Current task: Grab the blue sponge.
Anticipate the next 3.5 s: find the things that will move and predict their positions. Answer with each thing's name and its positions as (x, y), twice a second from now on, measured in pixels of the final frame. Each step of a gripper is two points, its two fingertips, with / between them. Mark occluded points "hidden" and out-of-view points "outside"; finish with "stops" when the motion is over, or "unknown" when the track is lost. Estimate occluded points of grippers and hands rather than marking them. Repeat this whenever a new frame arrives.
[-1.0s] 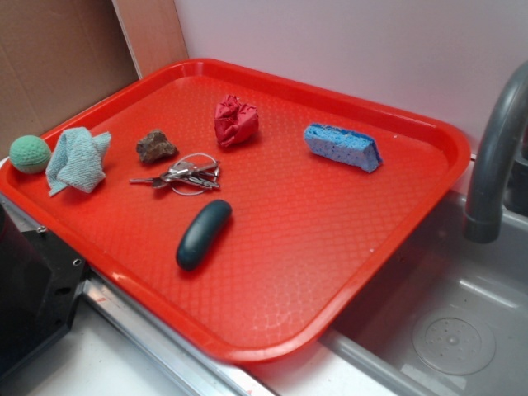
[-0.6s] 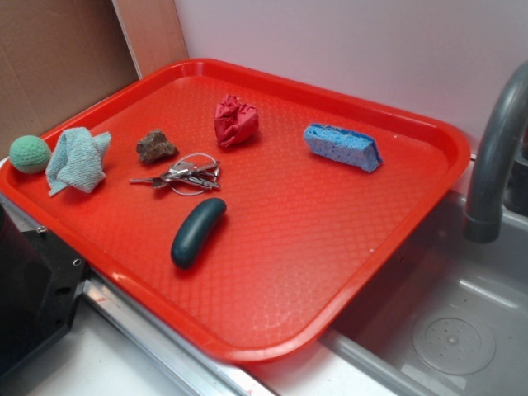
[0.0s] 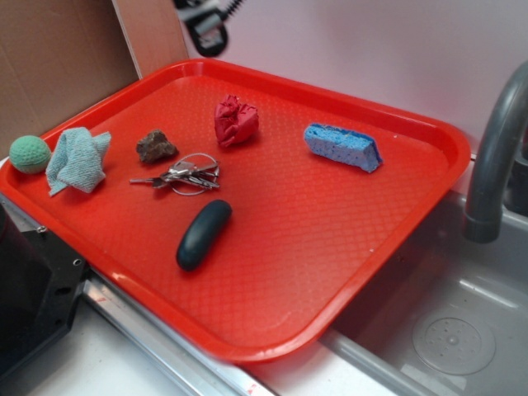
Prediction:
blue sponge: (343, 148) (343, 148) (343, 148) (343, 148) (343, 148) (334, 146) (255, 74) hidden
black robot gripper: (212, 52)/(223, 0) (242, 51)/(260, 1) (246, 58)/(262, 7) (303, 139)/(335, 84) (328, 174)/(363, 124) (325, 175)/(352, 139) (260, 105)/(275, 68) outside

